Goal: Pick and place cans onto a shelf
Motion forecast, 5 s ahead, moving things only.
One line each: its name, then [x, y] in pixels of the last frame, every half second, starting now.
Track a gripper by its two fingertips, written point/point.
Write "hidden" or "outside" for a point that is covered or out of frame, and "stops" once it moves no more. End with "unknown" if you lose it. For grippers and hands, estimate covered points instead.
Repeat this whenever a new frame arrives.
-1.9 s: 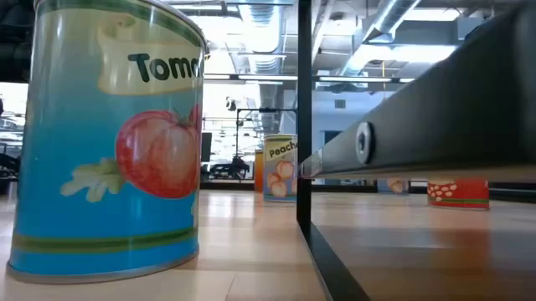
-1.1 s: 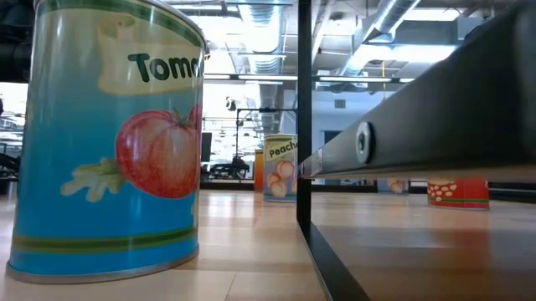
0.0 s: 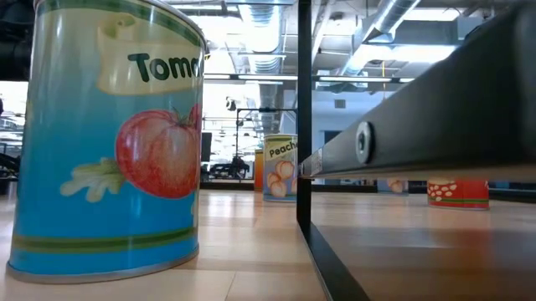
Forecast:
orange green beans can: hidden hidden hidden hidden hidden hidden hidden hidden [335, 8] [372, 25] [401, 45]

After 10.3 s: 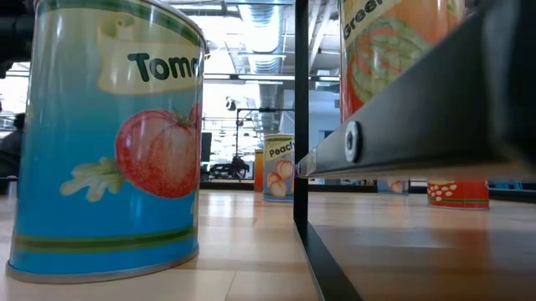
orange green beans can: [404, 54] [404, 54] [402, 56] [405, 59] [414, 65] stops

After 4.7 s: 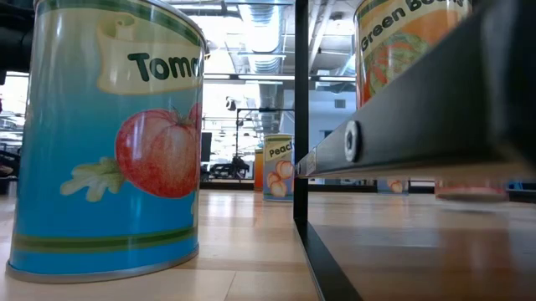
right gripper: outside outside outside outside outside outside outside outside [332, 48]/[364, 40] [309, 61]/[336, 52] [280, 76]/[301, 67]

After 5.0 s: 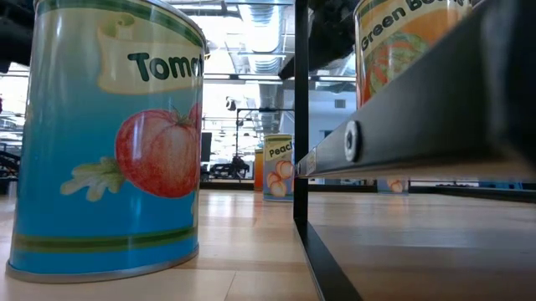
blue tomato can: hidden hidden hidden hidden hidden hidden [240, 84] [307, 104] [358, 142] [362, 165] [362, 167]
left gripper: outside outside outside outside outside outside [230, 57]/[227, 61] [300, 73]/[296, 76] [355, 108]/[351, 110] [366, 132]/[361, 134] [375, 127]/[366, 130]
right gripper: [280, 76]/[301, 67] [270, 69]/[298, 59] [291, 34]/[303, 30] [292, 29]/[302, 28] outside outside outside outside outside outside outside

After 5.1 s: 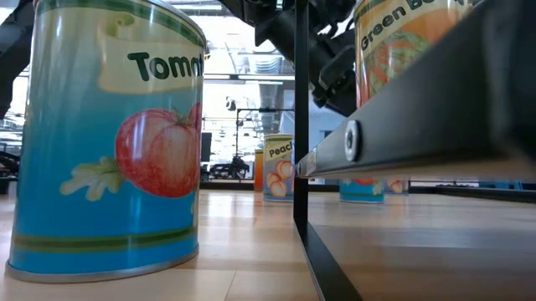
left gripper: [377, 124]/[367, 127] [381, 67]/[371, 74] [268, 49]/[263, 55] [78, 64]/[69, 68] [54, 79]/[46, 82] stops
right gripper: outside outside outside outside outside [365, 120]/[388, 117] [356, 134]/[363, 132] outside outside outside outside

